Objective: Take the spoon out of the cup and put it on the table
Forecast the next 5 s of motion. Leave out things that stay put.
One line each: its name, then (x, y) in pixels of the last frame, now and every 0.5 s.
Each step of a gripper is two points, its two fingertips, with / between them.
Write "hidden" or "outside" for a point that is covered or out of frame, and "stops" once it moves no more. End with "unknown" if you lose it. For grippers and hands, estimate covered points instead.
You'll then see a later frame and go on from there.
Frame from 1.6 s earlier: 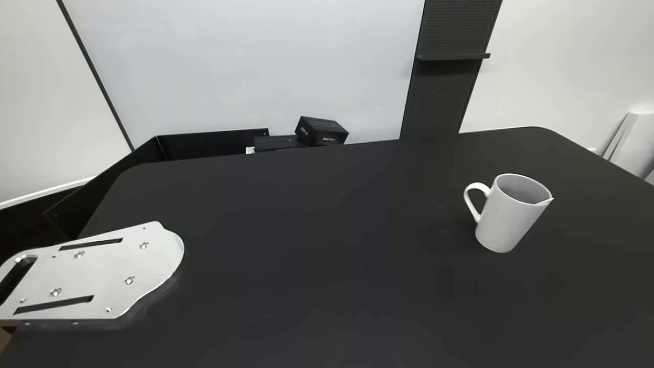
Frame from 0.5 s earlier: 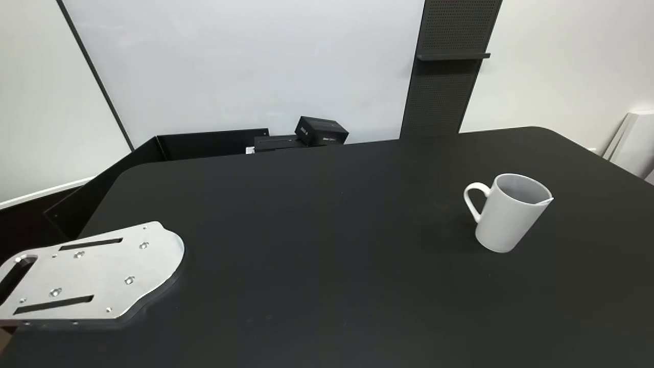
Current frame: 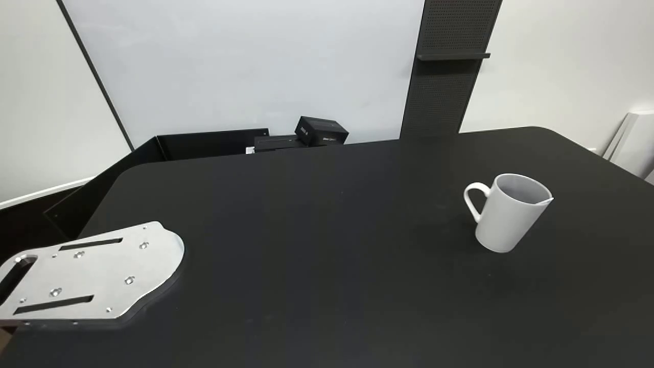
gripper: outside outside/(643, 59) outside/(607, 31) (631, 86)/(569, 62) (582, 119)/(526, 92) (556, 140)/(509, 106) (536, 171)/(493, 135) (538, 193)/(494, 153) (541, 203)/(500, 160) (543, 209)/(501, 166) (553, 207)/(508, 163)

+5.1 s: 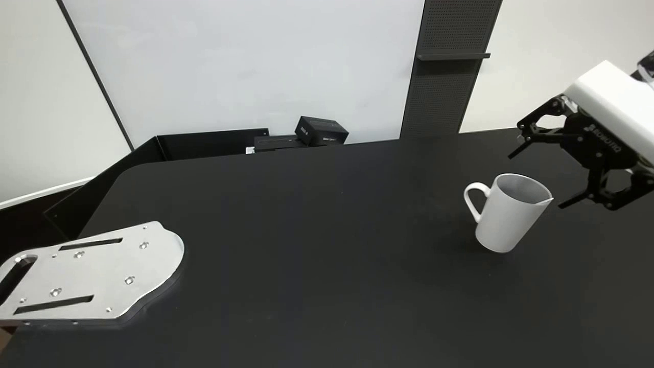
gripper: (560, 204)/(513, 159) (574, 197)/(525, 152) (574, 199)/(525, 154) (575, 203)/(525, 158) (580, 203)/(531, 158) (581, 203)/(534, 159) (574, 201)/(529, 157) (568, 203)/(524, 159) (561, 200)/(519, 157) stops

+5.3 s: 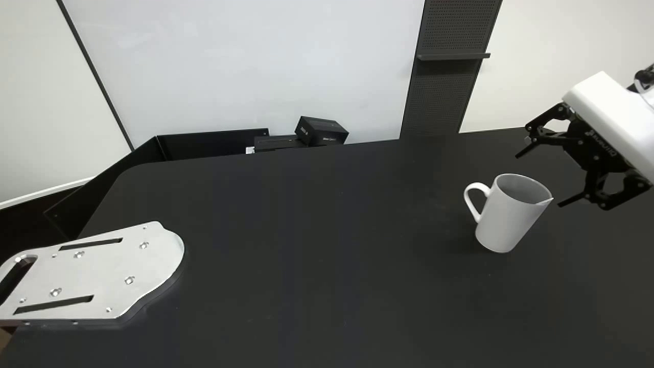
white plastic spoon: (516, 217) (512, 214) (505, 209) (504, 200) (508, 190) (513, 170) (511, 128) (484, 125) (438, 160) (415, 173) (414, 212)
white mug: (508, 213) (505, 211) (497, 206) (495, 202) (497, 200) stops
gripper: (560, 203)/(520, 159) (548, 201)/(521, 171) (536, 193)/(529, 185) (536, 189)/(535, 188) (541, 171)/(540, 170) (545, 148)/(544, 147) (551, 103)/(550, 102) (525, 92)/(524, 91) (467, 143)/(466, 142) (433, 163)/(432, 162) (426, 169)/(415, 157)

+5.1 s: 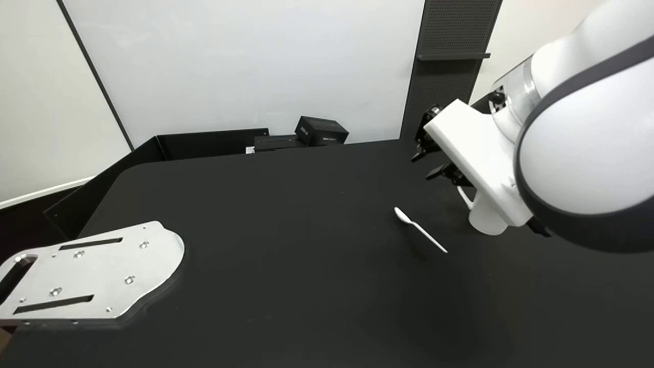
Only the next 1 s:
white plastic spoon: (420, 229) (434, 241) (434, 241)
gripper: (427, 177)/(414, 162) (473, 236)/(435, 205) (539, 224)/(481, 196)

